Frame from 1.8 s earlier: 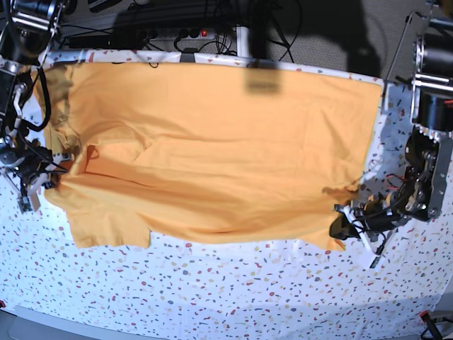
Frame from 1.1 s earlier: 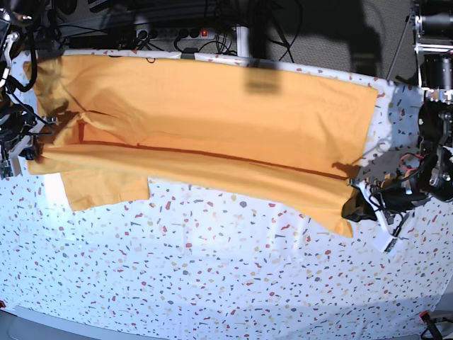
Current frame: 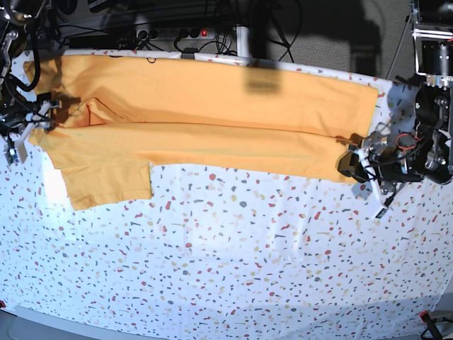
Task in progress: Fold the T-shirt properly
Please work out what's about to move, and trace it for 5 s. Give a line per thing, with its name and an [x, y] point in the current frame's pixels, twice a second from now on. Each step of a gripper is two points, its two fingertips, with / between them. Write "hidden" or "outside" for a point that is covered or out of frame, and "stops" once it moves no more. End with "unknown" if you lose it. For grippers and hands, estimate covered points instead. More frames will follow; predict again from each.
orange T-shirt: [197, 122] [197, 122] [197, 122] [197, 122] [199, 118] [201, 115] [199, 113] [197, 110] stops
robot's left gripper: [351, 174]/[340, 167] [346, 189]/[335, 184] [307, 188]/[296, 183] [303, 176]/[292, 171] [308, 174]/[296, 169] [309, 177]/[297, 172] [309, 177]/[297, 172] [309, 177]/[297, 172] [319, 189]/[306, 184] [340, 185]/[327, 179] [340, 166]/[327, 160]
robot's right gripper: [55, 138]/[33, 144] [46, 227]/[27, 225] [91, 202]/[74, 200] [79, 194]/[79, 194] [84, 194]/[84, 194] [82, 140]/[82, 140] [80, 58]/[80, 58] [60, 49]/[60, 49] [56, 48]/[55, 48] stops

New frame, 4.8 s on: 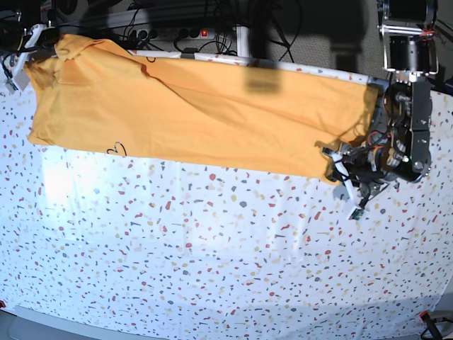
orange T-shirt: [197, 110] [197, 110] [197, 110] [196, 109] [195, 108] [200, 113] [199, 112] [199, 112] [199, 112] [199, 112] [202, 133]
robot's left gripper: [340, 177]/[327, 171] [330, 166]/[330, 166] [332, 159]/[331, 158] [364, 140]/[364, 139] [372, 116]/[366, 110] [380, 116]/[373, 110] [367, 115]/[360, 109] [357, 113]/[349, 108] [352, 133]/[344, 127] [322, 122]/[314, 118] [328, 159]/[321, 157]
robot's right gripper: [56, 48]/[56, 48] [56, 48]/[56, 48] [56, 48]/[56, 48] [56, 48]/[56, 48] [56, 48]/[55, 48] [54, 105]/[54, 105] [46, 139]/[46, 139] [46, 136]/[33, 142] [64, 136]/[52, 141] [90, 110]/[79, 112] [91, 158]/[80, 158]

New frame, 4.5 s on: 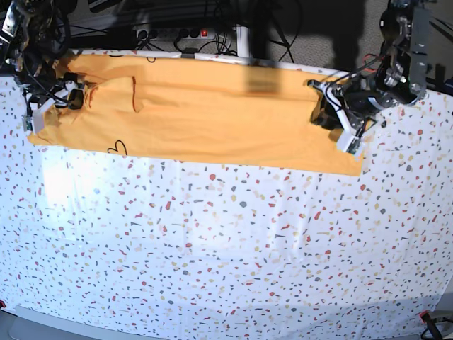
orange T-shirt: [199, 112] [202, 133] [204, 155] [207, 172] [207, 172] [207, 172] [204, 172] [192, 173] [165, 173] [160, 173] [159, 173]
robot's left gripper: [322, 122]/[314, 118] [328, 159]/[321, 157] [336, 191]/[328, 189] [359, 220]/[349, 218] [372, 187]/[361, 189] [362, 174]/[353, 177] [347, 174]/[346, 174] [304, 195]/[303, 195] [239, 192]/[237, 192] [224, 194]/[222, 194] [215, 198]/[213, 198]
robot's right gripper: [90, 110]/[79, 112] [91, 158]/[80, 158] [88, 186]/[77, 185] [77, 228]/[64, 231] [100, 175]/[86, 182] [134, 117]/[119, 126] stops

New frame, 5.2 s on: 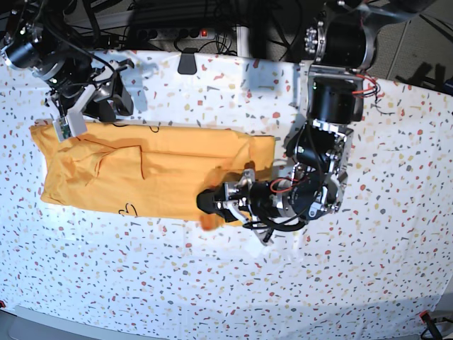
orange T-shirt: [159, 174] [159, 173] [159, 173] [159, 173] [159, 173] [166, 173] [174, 173] [192, 177] [220, 186] [229, 190] [232, 190]
robot's left gripper: [211, 198]/[200, 198] [221, 189]/[209, 186] [230, 185]/[218, 181] [230, 185]/[218, 181] [230, 185]/[218, 181] [230, 185]/[218, 181] [231, 182]/[219, 178] [233, 162]/[221, 158] [233, 163]/[221, 159] [244, 169]/[231, 164] [317, 202]/[303, 197]
robot's right gripper: [135, 118]/[119, 126] [131, 122]/[115, 131] [78, 172]/[49, 181] [45, 188]/[23, 182] [41, 183]/[27, 172] [73, 182]/[55, 175] [80, 175]/[76, 173] [117, 192]/[116, 191] [180, 237]/[180, 236] [197, 248]/[197, 248] [199, 248]/[198, 248]

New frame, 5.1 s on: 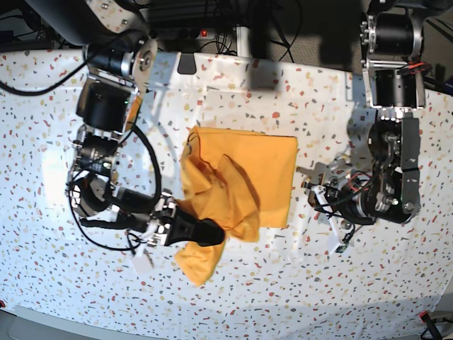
orange T-shirt: [234, 190] [253, 181] [253, 181] [253, 181] [253, 181] [254, 181] [254, 181] [256, 181] [258, 181] [259, 180] [260, 178]
robot's left gripper: [324, 202]/[310, 197] [328, 180]/[314, 175] [352, 222]/[336, 218] [318, 169]/[302, 164] [290, 211]/[273, 206] [259, 223]/[242, 219] [318, 194]/[301, 189] [339, 155]/[323, 150] [316, 178]/[298, 174] [282, 161]/[264, 156] [287, 146]/[272, 141]
robot's right gripper: [209, 248]/[208, 248] [274, 246]/[268, 246] [219, 275]/[201, 277] [207, 235]/[190, 239] [223, 235]/[206, 240] [174, 252]/[158, 251] [165, 256]/[150, 254] [165, 260]/[151, 258] [215, 252]/[199, 255] [223, 221]/[208, 227] [212, 190]/[198, 194]

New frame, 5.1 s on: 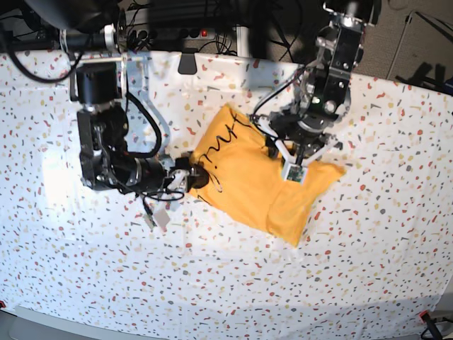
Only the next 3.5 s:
robot's left gripper: [288, 153]/[273, 148] [322, 182]/[307, 176] [316, 185]/[301, 179] [305, 183]/[290, 176] [302, 184]/[288, 177] [338, 202]/[321, 197] [398, 130]/[382, 127] [385, 31]/[371, 27]
robot's right gripper: [210, 179]/[196, 185] [225, 128]/[211, 137] [212, 173]/[196, 184] [243, 134]/[228, 145] [239, 139]/[224, 149] [183, 166]/[165, 175] [133, 89]/[118, 94] [135, 38]/[122, 38]

